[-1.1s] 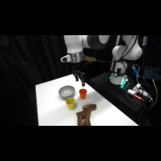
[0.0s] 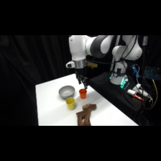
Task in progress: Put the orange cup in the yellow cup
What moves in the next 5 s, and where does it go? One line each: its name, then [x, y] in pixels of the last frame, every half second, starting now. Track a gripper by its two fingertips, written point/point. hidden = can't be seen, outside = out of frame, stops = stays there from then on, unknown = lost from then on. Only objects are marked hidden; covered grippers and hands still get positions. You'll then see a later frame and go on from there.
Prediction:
orange cup: [83, 94] [83, 94] [83, 94] [83, 94] [83, 94] [85, 94] [84, 94] [82, 93] [79, 92] [76, 90] [73, 94]
gripper: [80, 84]/[86, 89] [82, 85]/[87, 91] [83, 87]/[88, 92] [84, 89]/[89, 95] [85, 92]/[90, 97] [86, 95]/[88, 98] [86, 96]/[86, 97] [84, 95]/[84, 96] [82, 92]/[82, 93] [78, 92]/[79, 93] [75, 96]/[75, 97]

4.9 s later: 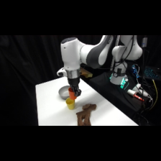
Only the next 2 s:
orange cup: [73, 93] [71, 97] [70, 102] stops
gripper: [75, 95]/[76, 96] [73, 98]/[74, 99] [71, 98]/[72, 100] [69, 94]/[73, 101] [67, 89]/[73, 97]

